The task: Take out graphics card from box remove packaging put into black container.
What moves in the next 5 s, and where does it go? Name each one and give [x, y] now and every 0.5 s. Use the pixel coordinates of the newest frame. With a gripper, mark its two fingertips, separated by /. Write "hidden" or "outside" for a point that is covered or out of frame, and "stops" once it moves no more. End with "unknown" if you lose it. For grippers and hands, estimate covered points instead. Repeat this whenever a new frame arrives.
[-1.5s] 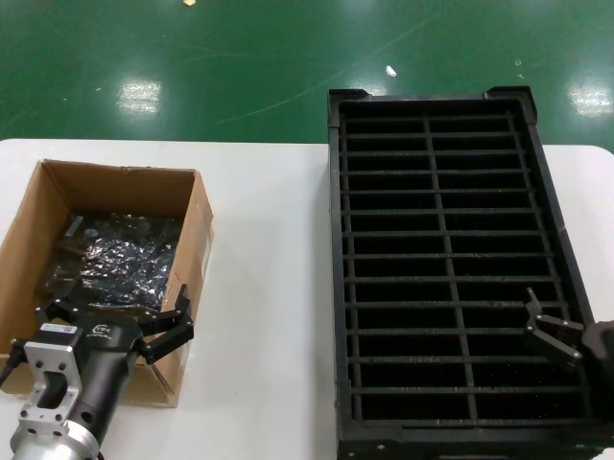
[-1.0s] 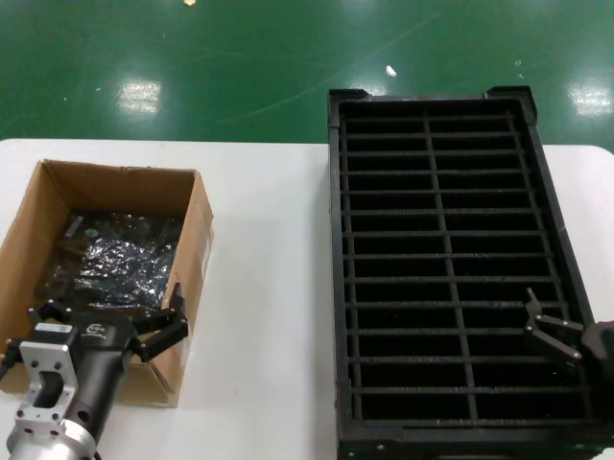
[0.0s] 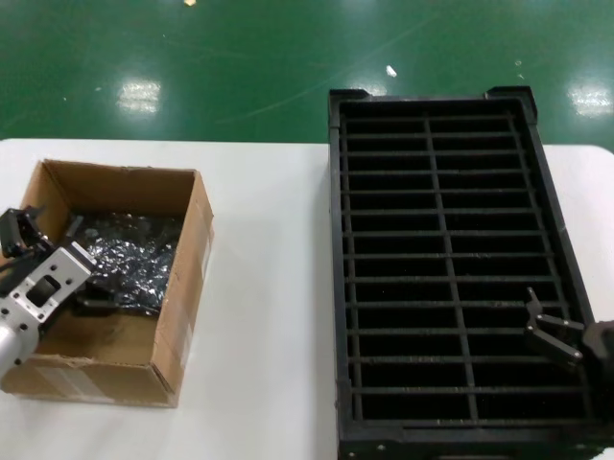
graphics card: [119, 257] [119, 257] [119, 257] [119, 257] [119, 257] [119, 257] [119, 255] [123, 252] [117, 243] [113, 226] [109, 201]
translucent anti-static bag: [114, 261] [114, 261] [114, 261] [114, 261] [114, 261] [114, 261] [114, 259] [119, 257] [113, 244] [108, 224] [107, 197]
robot's left gripper: [40, 206]/[115, 268] [45, 220]/[91, 296] [66, 225]/[101, 300] [62, 241]/[91, 310] [60, 228]/[87, 281] [66, 236]/[82, 259] [63, 232]/[69, 239] [86, 227]/[89, 230] [57, 191]/[61, 195] [47, 172]/[53, 175] [38, 150]/[43, 153]
robot's right gripper: [534, 288]/outside [534, 288]/outside [534, 288]/outside [534, 288]/outside [534, 288]/outside [534, 288]/outside [534, 288]/outside [534, 288]/outside [534, 288]/outside [528, 281]/outside [562, 207]/[610, 219]

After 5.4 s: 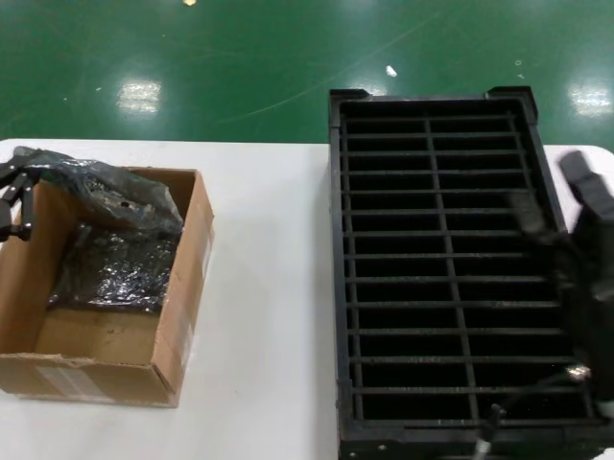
graphics card: [103, 192] [95, 190] [92, 188] [92, 189] [94, 192] [92, 194] [86, 195] [89, 196] [99, 200] [104, 201] [112, 202]
translucent anti-static bag: [102, 190] [93, 189] [90, 187] [90, 186] [92, 190] [91, 192] [87, 192] [91, 193] [104, 197] [112, 201] [119, 204]
robot's left gripper: [25, 143]/[31, 146] [12, 140]/[18, 143] [5, 134]/[11, 137] [10, 133]/[16, 136] [15, 136]/[21, 140] [11, 143]/[17, 146] [2, 135]/[9, 139] [15, 143]/[22, 147] [38, 156]/[45, 160] [33, 141]/[39, 145] [44, 148]/[50, 151]
robot's right gripper: [571, 156]/[520, 188] [394, 118]/[312, 176] [343, 143]/[227, 231] [291, 170]/[187, 279] [139, 251]/[122, 336] [179, 199]/[155, 264] [158, 208]/[147, 251] [152, 222]/[148, 241] [153, 225]/[152, 230] [161, 224]/[160, 232] [163, 215]/[159, 235]

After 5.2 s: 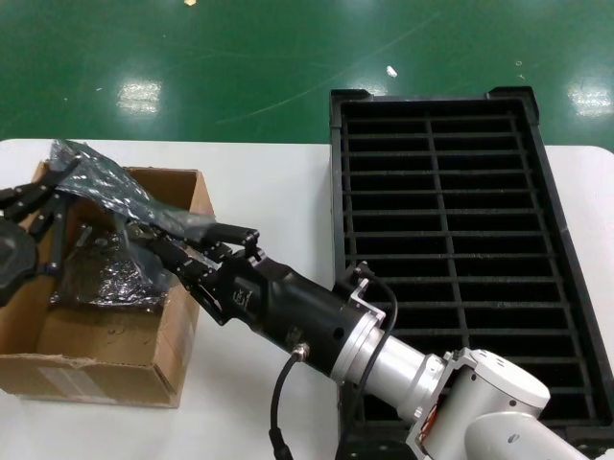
graphics card: [120, 205] [125, 206] [129, 206] [136, 206] [140, 200] [137, 174] [182, 151] [270, 135] [327, 145] [348, 171] [390, 134]
translucent anti-static bag: [126, 206] [130, 205] [135, 208] [138, 207] [133, 202] [108, 182] [91, 151] [72, 129] [66, 137] [63, 157] [56, 162]
robot's left gripper: [60, 154]/[66, 158] [72, 155]/[78, 159] [72, 156]/[78, 160] [73, 168]/[79, 171] [52, 175]/[58, 178] [30, 173]/[36, 176] [10, 164]/[16, 167] outside/[0, 160] outside/[2, 173] [2, 191]/[7, 193] outside/[2, 199]
robot's right gripper: [158, 218]/[153, 238] [152, 229]/[149, 241] [159, 219]/[154, 242] [159, 218]/[155, 237] [168, 210]/[165, 221] [179, 209]/[176, 220] [221, 186]/[217, 195] [316, 164]/[314, 172] [396, 191]/[394, 201] [384, 185]/[384, 196] [433, 144]/[432, 157]

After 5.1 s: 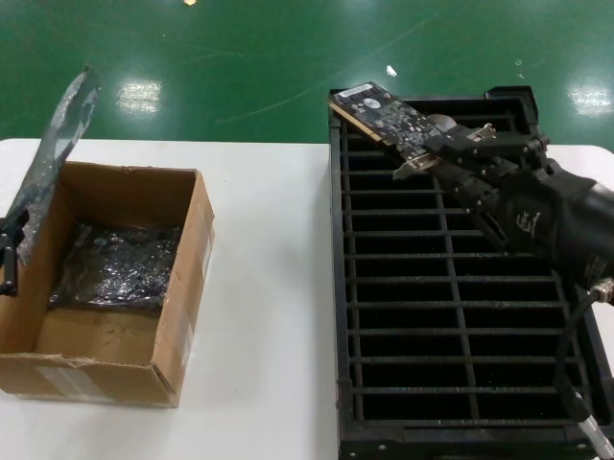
graphics card: [398, 126] [414, 100] [429, 74] [445, 48] [382, 85] [383, 157] [485, 210] [504, 190] [432, 218] [421, 236] [410, 253]
translucent anti-static bag: [55, 163] [52, 164] [49, 165] [46, 166] [54, 170] [62, 172] [67, 174] [67, 176] [65, 175] [68, 169] [71, 162]
robot's left gripper: outside/[1, 200] outside outside outside outside [5, 209]/[11, 210] [10, 211]/[15, 212] [12, 211]/[17, 212] [4, 217]/[10, 218] outside/[3, 218] [5, 205]/[11, 207]
robot's right gripper: [438, 146]/[437, 159] [489, 73]/[492, 83] [467, 70]/[476, 72] [469, 67]/[479, 69] [427, 43]/[438, 37] [411, 187]/[418, 178] [516, 200]/[520, 188] [513, 159]/[518, 146] [436, 204]/[441, 194] [404, 233]/[408, 222] [422, 239]/[424, 227]

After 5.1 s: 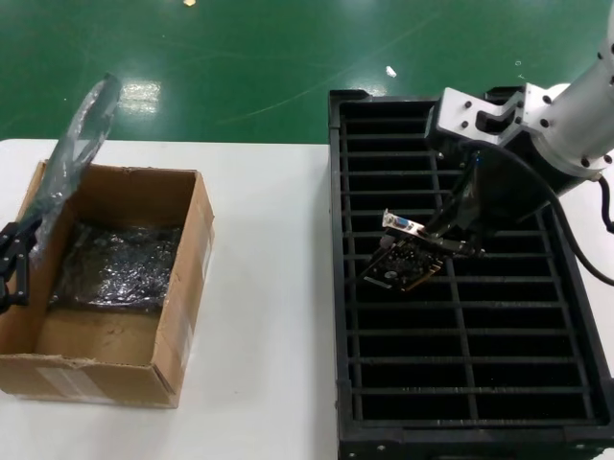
graphics card: [408, 257] [409, 260] [409, 261] [407, 263] [413, 272] [419, 275] [421, 282] [405, 302] [390, 309] [387, 315] [388, 320]
translucent anti-static bag: [72, 161] [89, 154] [101, 149] [106, 149] [108, 149] [112, 149] [116, 149] [111, 155] [106, 157] stops
black slotted container: [460, 268] [460, 268] [460, 268] [461, 269] [462, 270] [462, 273] [462, 276] [460, 285] stops
robot's left gripper: [8, 202]/[14, 204] [25, 193]/[30, 195] [39, 192]/[45, 194] [44, 190]/[50, 192] [47, 190]/[52, 192] [50, 189]/[55, 191] [55, 190]/[60, 192] [51, 193]/[57, 195] [45, 196]/[51, 198] stops
robot's right gripper: [424, 242]/[425, 231] [435, 254]/[437, 242] [437, 241]/[438, 230] [436, 253]/[437, 242] [447, 260]/[448, 248] [456, 265]/[457, 254] [451, 272]/[451, 260] [421, 285]/[420, 274] [394, 289]/[391, 278] [389, 302]/[386, 290] [390, 309]/[387, 297]

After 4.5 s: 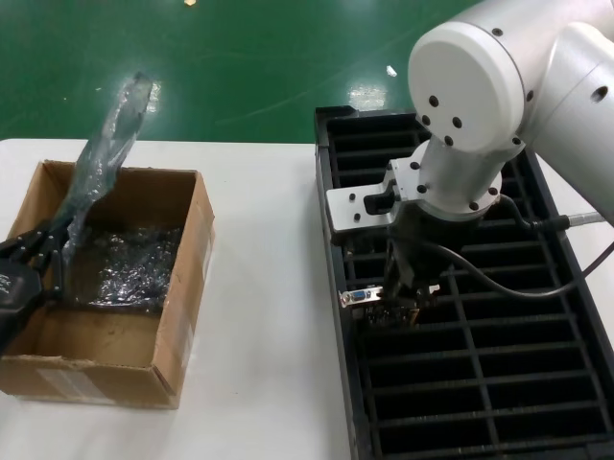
graphics card: [387, 315] [388, 320] [389, 317] [387, 321] [384, 327] [403, 315] [405, 318] [405, 321] [406, 324] [409, 325] [411, 326]
translucent anti-static bag: [104, 160] [105, 160] [104, 160] [98, 162] [91, 166] [93, 168] [98, 169] [96, 167] [94, 165] [89, 158] [86, 148]
black slotted container: [460, 285] [460, 288] [460, 288] [460, 288] [460, 288] [475, 284] stops
robot's left gripper: [42, 199]/[47, 201] [43, 198]/[49, 200] [41, 199]/[47, 201] [34, 201]/[39, 203] [27, 205]/[33, 207] [28, 207]/[34, 209] [35, 205]/[40, 207] [34, 203]/[39, 205] [30, 201]/[35, 203] [24, 198]/[30, 200] [20, 188]/[26, 190]
robot's right gripper: [389, 302]/[386, 290] [390, 309]/[387, 297] [391, 318]/[386, 295] [379, 323]/[374, 298] [376, 321]/[373, 309] [397, 307]/[395, 296] [406, 315]/[405, 304] [396, 309]/[395, 298] [399, 321]/[398, 311] [402, 322]/[401, 310] [408, 327]/[409, 295]

